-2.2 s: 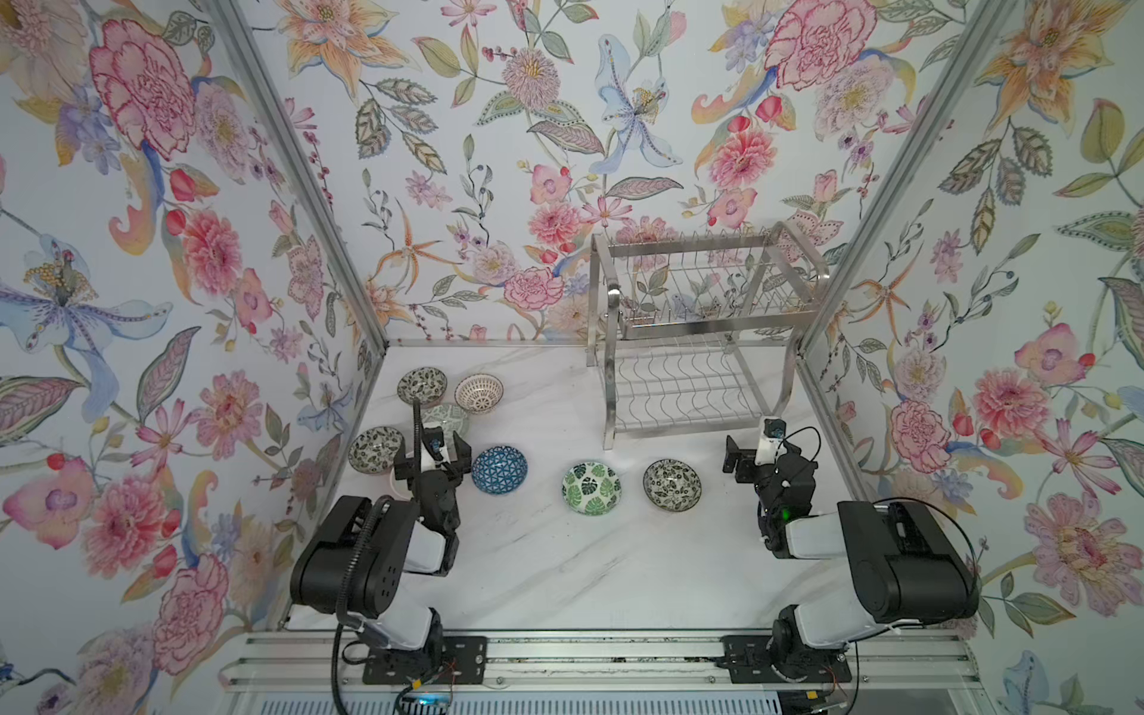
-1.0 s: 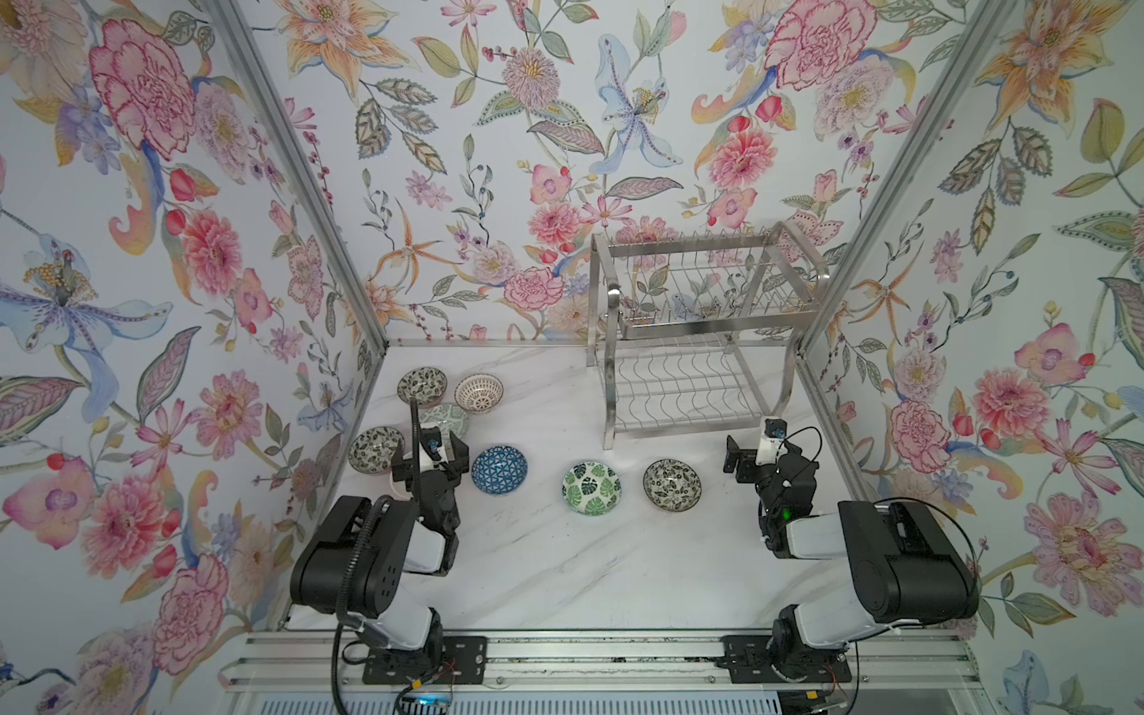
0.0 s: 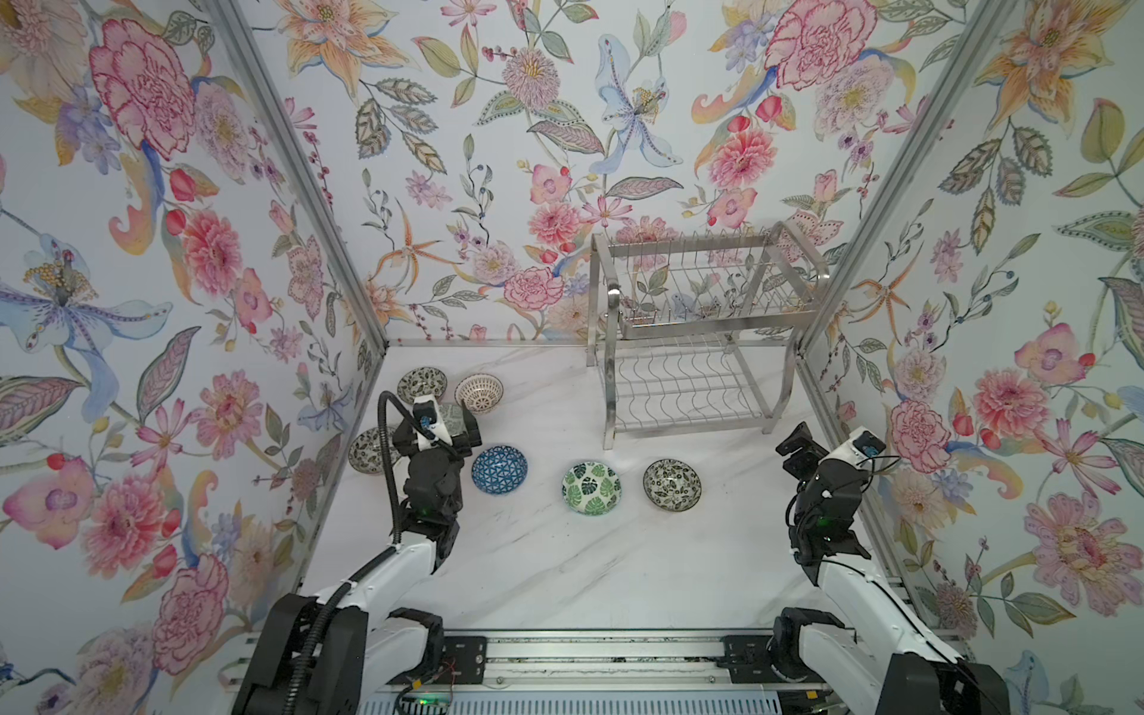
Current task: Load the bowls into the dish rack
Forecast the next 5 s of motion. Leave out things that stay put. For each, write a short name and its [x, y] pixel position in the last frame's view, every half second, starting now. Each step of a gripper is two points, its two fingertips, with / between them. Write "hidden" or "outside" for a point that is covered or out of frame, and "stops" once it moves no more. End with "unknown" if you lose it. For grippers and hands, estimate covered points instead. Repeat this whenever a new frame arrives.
metal two-tier dish rack: [703, 332] [703, 332] [703, 332] [703, 332] [698, 332] [689, 333] [656, 340] [643, 341] stops
left gripper: [404, 411]/[465, 402] [529, 395]/[584, 397] [565, 388]/[617, 393] [586, 383]/[633, 388] [589, 382]/[617, 383] [587, 382]/[600, 380] [554, 388]/[565, 386] [540, 388]/[551, 386] [526, 390]/[548, 390] [514, 393]/[557, 394] [504, 396]/[552, 397]
right gripper: [781, 445]/[804, 424] [778, 409]/[797, 386] [762, 402]/[788, 381] [753, 395]/[788, 374] [756, 388]/[784, 376] [756, 384]/[777, 378] [731, 391]/[745, 388] [717, 399]/[730, 395] [708, 404]/[720, 399] [699, 407]/[726, 402] [692, 411]/[730, 407]

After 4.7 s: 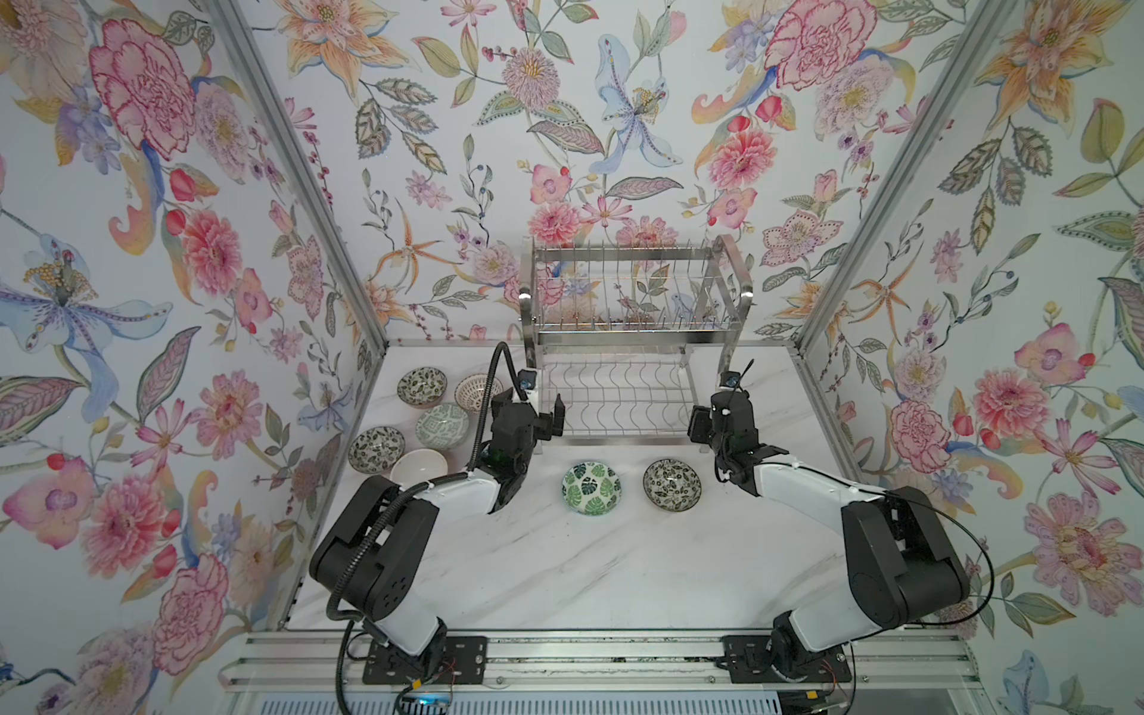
black floral and pink bowl: [672, 484] [672, 484] [672, 484] [672, 484] hidden hidden hidden [660, 443] [638, 425] [624, 411] [602, 395]
left gripper: [509, 393]/[560, 395] [501, 398]/[548, 398] [523, 432]/[571, 435] [547, 449]/[591, 458] [557, 459]/[599, 468] [560, 461]/[601, 469] [553, 454]/[596, 461] [542, 447]/[588, 453] [531, 444]/[578, 448] [525, 436]/[573, 438] [517, 417]/[565, 419]
right gripper: [693, 409]/[729, 404] [690, 413]/[731, 409] [656, 442]/[694, 439] [632, 468]/[666, 462] [637, 475]/[659, 468] [640, 478]/[654, 472] [644, 476]/[655, 470] [637, 459]/[647, 453] [616, 431]/[627, 426] [608, 414]/[619, 410] [589, 394]/[600, 390]

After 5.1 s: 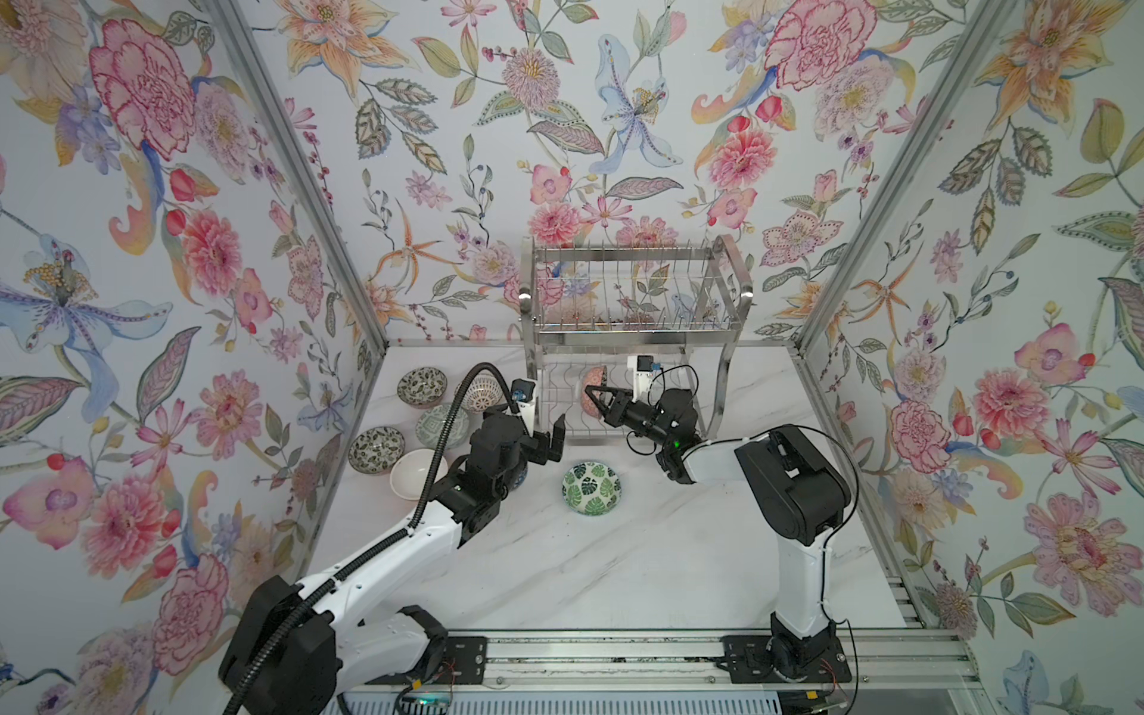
black floral and pink bowl: [597, 391] [584, 379] [570, 370] [560, 369] stops
right gripper: [584, 390]/[595, 386] [576, 375]/[586, 374] [565, 359]/[576, 359] [554, 361]/[564, 359] stops

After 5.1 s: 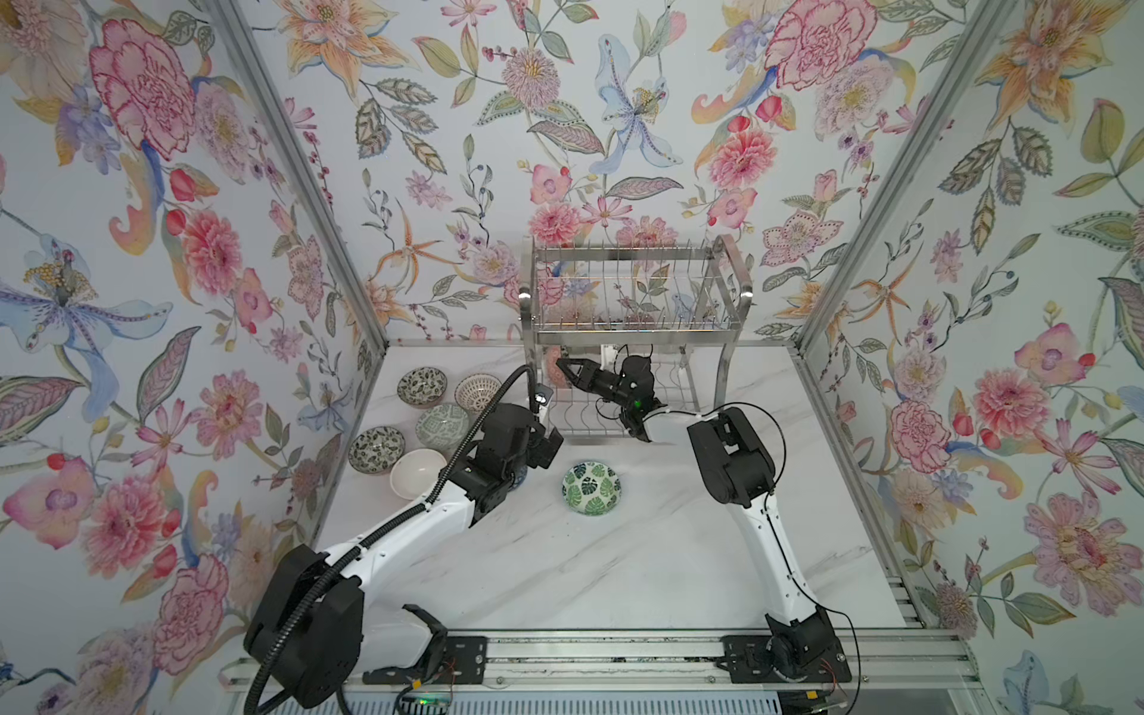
green leaf-patterned bowl: [590, 486] [590, 486] [590, 486] [590, 486] [590, 486] [590, 486] [590, 486] [592, 487] [634, 482] [653, 481] [656, 481]
left gripper: [526, 413]/[558, 427] [524, 411]/[556, 425] [518, 410]/[557, 421] [512, 423]/[557, 428] [514, 445]/[560, 448] [520, 454]/[565, 458] [519, 454]/[562, 458] [526, 456]/[569, 461] [543, 454]/[587, 459] [555, 452]/[599, 460] [557, 453]/[602, 462]
right gripper: [556, 363]/[567, 356] [577, 368]/[586, 361] [579, 389]/[593, 384] [572, 413]/[594, 408] [583, 444]/[604, 434] [601, 471]/[617, 460] [604, 482]/[617, 474] [610, 475]/[621, 471] [654, 470]/[663, 466] [673, 473]/[682, 463] [661, 477]/[672, 459]

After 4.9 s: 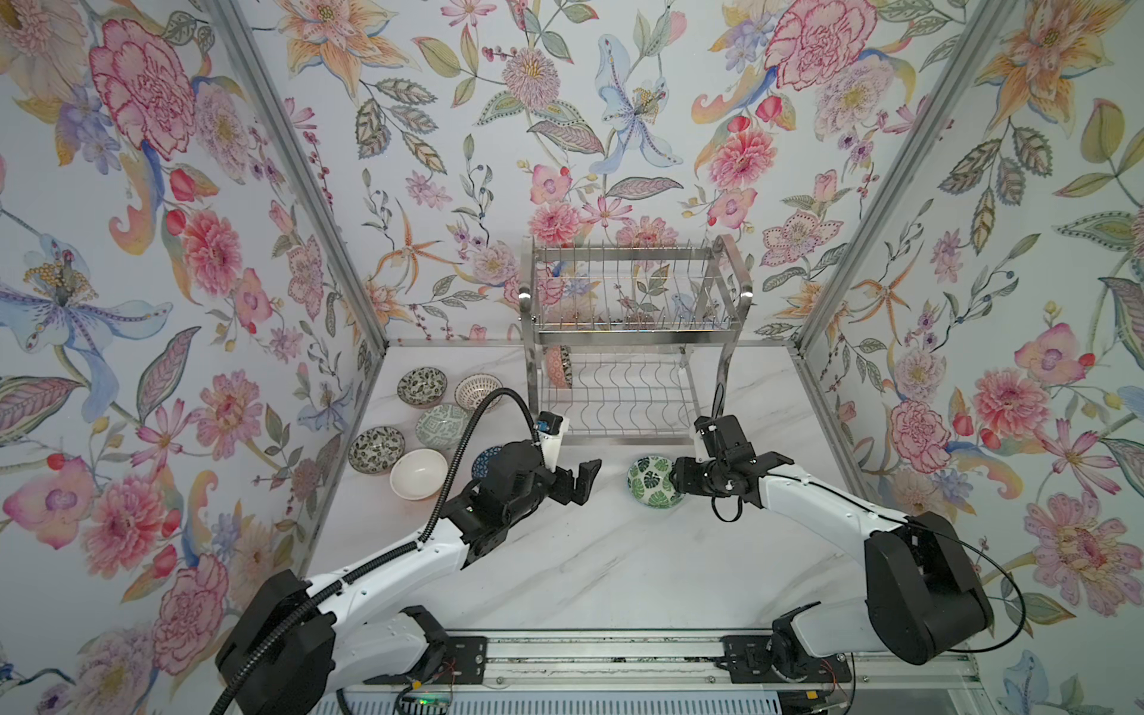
green leaf-patterned bowl: [656, 481] [656, 481] hidden hidden hidden [645, 474] [630, 434] [620, 405] [605, 389] [588, 376] [579, 368]
left gripper: [556, 452]/[601, 461] [561, 454]/[604, 465] [555, 463]/[596, 474] [549, 466]/[592, 475] [547, 468]/[590, 477] [541, 463]/[584, 470] [541, 441]/[580, 458] [540, 412]/[583, 443] stops
right gripper: [670, 477]/[681, 459] [635, 475]/[645, 459] [623, 485]/[633, 467] [621, 488]/[629, 478] [620, 481]/[629, 473] [616, 470]/[625, 462] [606, 430]/[617, 425] [606, 400]/[616, 398] [596, 383]/[606, 381] [583, 367]/[593, 365] [575, 359]/[586, 357]

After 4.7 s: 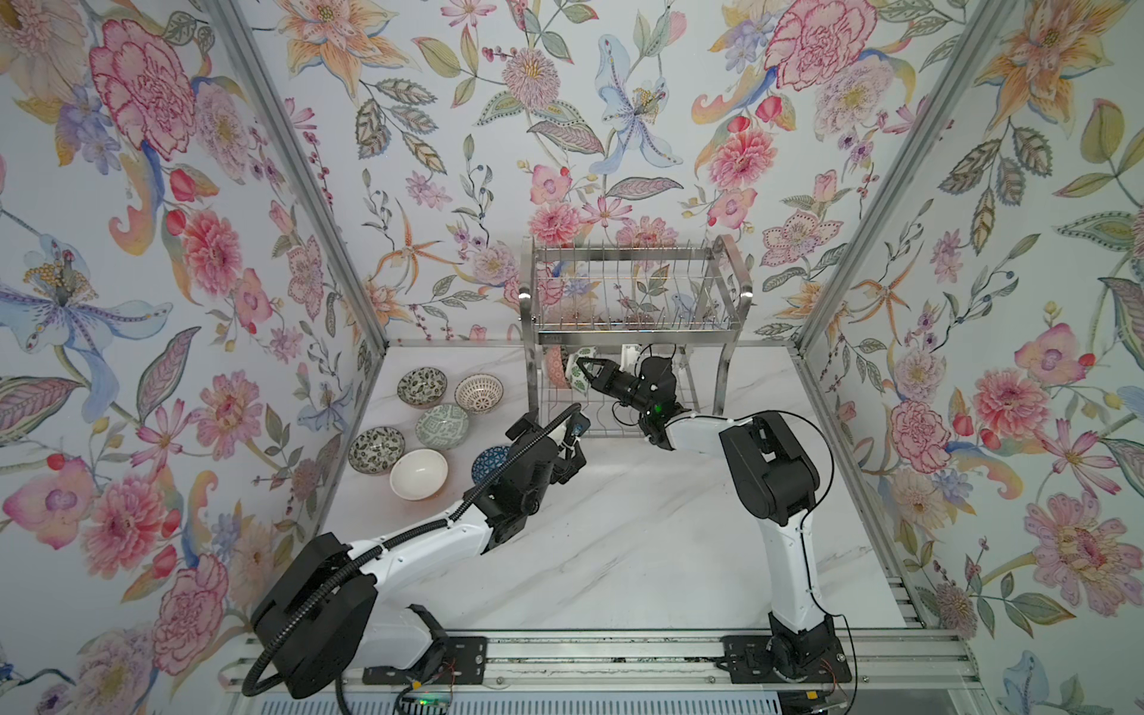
left gripper: [533, 413]/[579, 443] [531, 413]/[578, 443] [531, 413]/[577, 443] [531, 413]/[577, 443] [531, 413]/[577, 443] [531, 413]/[577, 443] [529, 411]/[576, 441] [528, 410]/[576, 438] [522, 415]/[564, 438] [515, 422]/[551, 438] [479, 454]/[504, 461]
right gripper: [577, 361]/[588, 359] [574, 357]/[584, 355] [572, 355]/[583, 354] [572, 354]/[583, 354] [572, 355]/[583, 353] [573, 359]/[584, 354] [577, 368]/[588, 362] [582, 377]/[593, 370] [579, 404]/[594, 396] [574, 434]/[595, 427] [577, 461]/[601, 452]

